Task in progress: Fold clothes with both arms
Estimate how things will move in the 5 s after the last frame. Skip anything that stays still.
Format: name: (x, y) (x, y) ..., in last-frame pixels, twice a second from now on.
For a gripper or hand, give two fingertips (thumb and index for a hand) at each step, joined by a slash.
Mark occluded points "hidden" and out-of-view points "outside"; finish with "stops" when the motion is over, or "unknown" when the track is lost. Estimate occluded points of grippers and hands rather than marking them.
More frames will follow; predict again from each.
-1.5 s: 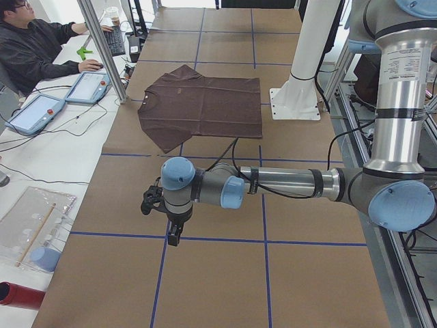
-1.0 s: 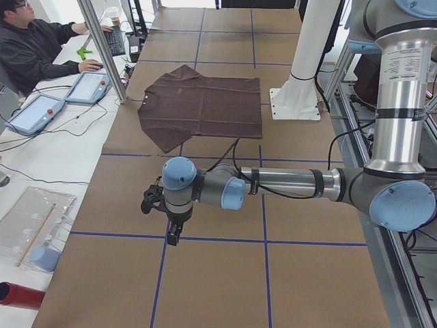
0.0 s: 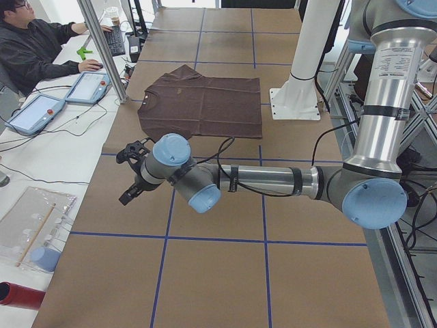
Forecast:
robot's left gripper: (126, 200)/(146, 184) (119, 191)/(140, 175) stops
robot's right gripper: (193, 3)/outside (184, 21)/(181, 15) (177, 50)/(177, 45) (181, 63)/(182, 59) (184, 67)/(184, 63) (184, 69)/(185, 64) (185, 69)/(185, 65) (184, 68)/(184, 67) (179, 68)/(179, 68) (177, 76)/(177, 76) (175, 80)/(175, 80)

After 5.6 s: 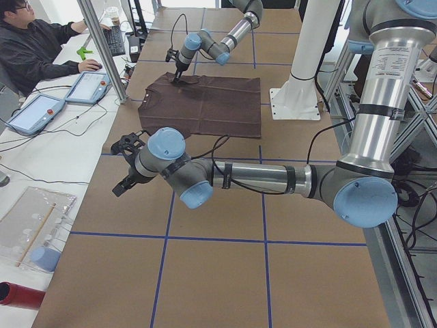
robot's left gripper: (119, 191)/(140, 176) (123, 175)/(142, 161) (137, 155)/(146, 138) (147, 148)/(150, 134) (159, 150)/(160, 139) (162, 151)/(164, 141) (162, 151)/(164, 141) (162, 151)/(164, 142) (163, 151)/(165, 142) (163, 151)/(164, 144) (163, 145)/(163, 144)
robot's right gripper: (174, 82)/(175, 80) (167, 73)/(169, 64) (169, 49)/(169, 41) (174, 38)/(172, 32) stops

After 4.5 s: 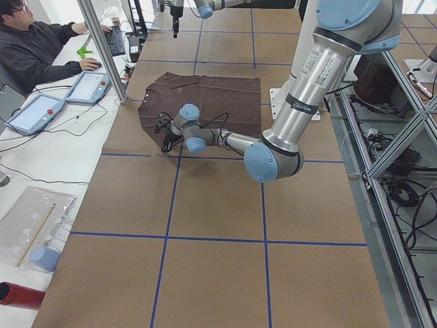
robot's left gripper: (163, 151)/(164, 143) (163, 145)/(163, 145) (162, 130)/(162, 130) (166, 117)/(166, 117) (169, 114)/(169, 114) (169, 115)/(171, 110) (177, 114)/(182, 102) (196, 116)/(200, 103) (233, 125)/(234, 111) (255, 132)/(254, 123) (256, 137)/(255, 129)
robot's right gripper: (175, 38)/(174, 31) (175, 38)/(174, 32) (175, 38)/(174, 31) (175, 38)/(174, 31) (175, 38)/(174, 31) (175, 39)/(175, 33) (190, 53)/(192, 47) (225, 66)/(227, 61) (246, 72)/(248, 67) stops

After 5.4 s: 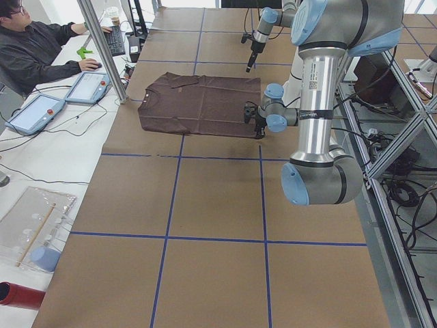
robot's left gripper: (256, 139)/(256, 132) (258, 139)/(257, 133) (258, 136)/(258, 135) (258, 134)/(258, 134) (258, 131)/(258, 130) stops
robot's right gripper: (247, 72)/(249, 68) (247, 72)/(249, 68) (247, 72)/(249, 68) (250, 75)/(253, 70) (254, 78)/(256, 74) (255, 80)/(257, 76) stops

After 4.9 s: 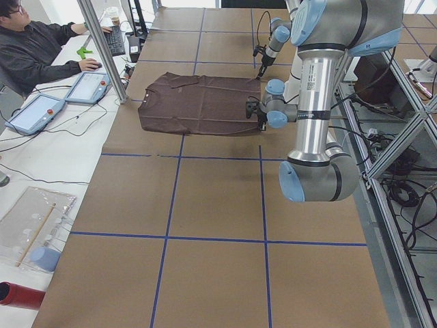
dark brown T-shirt: (201, 105) (200, 104) (207, 100) (212, 99) (208, 101) (204, 103) (202, 105) stops
hand on the left: (94, 61)/(101, 64) (92, 60)/(98, 61) (51, 34)/(56, 32) (15, 12)/(18, 9) (9, 13)/(11, 10) (4, 14)/(4, 11) (1, 15)/(0, 12) outside outside outside outside
robot's left gripper: (258, 130)/(258, 129) (258, 128)/(258, 128) (265, 107)/(265, 107) (269, 83)/(269, 82) (230, 89)/(230, 89) (203, 104)/(203, 104) (190, 114)/(190, 114) (180, 126)/(180, 126) (178, 132)/(179, 128) (188, 130)/(193, 117) (218, 130)/(218, 119)
robot's right gripper: (257, 80)/(258, 78) (257, 78)/(257, 78) (260, 62)/(260, 62) (261, 43)/(262, 43) (238, 42)/(239, 42) (211, 47)/(211, 47) (192, 60)/(192, 59) (184, 71)/(184, 71) (184, 72)/(185, 71) (181, 65)/(184, 58) (181, 63)/(184, 55)

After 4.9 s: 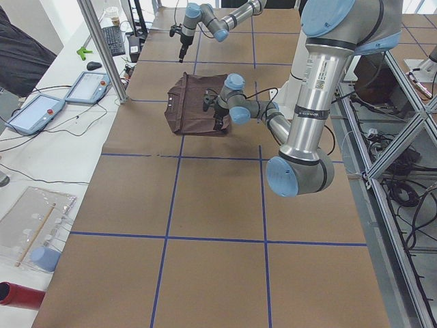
dark brown T-shirt: (199, 105) (199, 105) (199, 105) (199, 105) (199, 105) (196, 108) (185, 117) (174, 127) (170, 131) stops
robot's left gripper: (213, 130)/(214, 117) (226, 130)/(225, 124) (226, 132)/(226, 125) (227, 133)/(226, 127) (228, 132)/(227, 128) (225, 131)/(225, 130) (191, 146)/(191, 146) (144, 156)/(144, 156) (127, 152)/(128, 150) (128, 148)/(136, 136) (129, 147)/(137, 134)
robot's right gripper: (181, 63)/(184, 55) (181, 63)/(184, 55) (181, 62)/(184, 55) (181, 63)/(184, 55) (181, 62)/(184, 55) (181, 63)/(184, 55) (181, 63)/(184, 55) (181, 63)/(184, 56) (181, 66)/(185, 60) (177, 82)/(182, 76) (178, 98)/(181, 93)

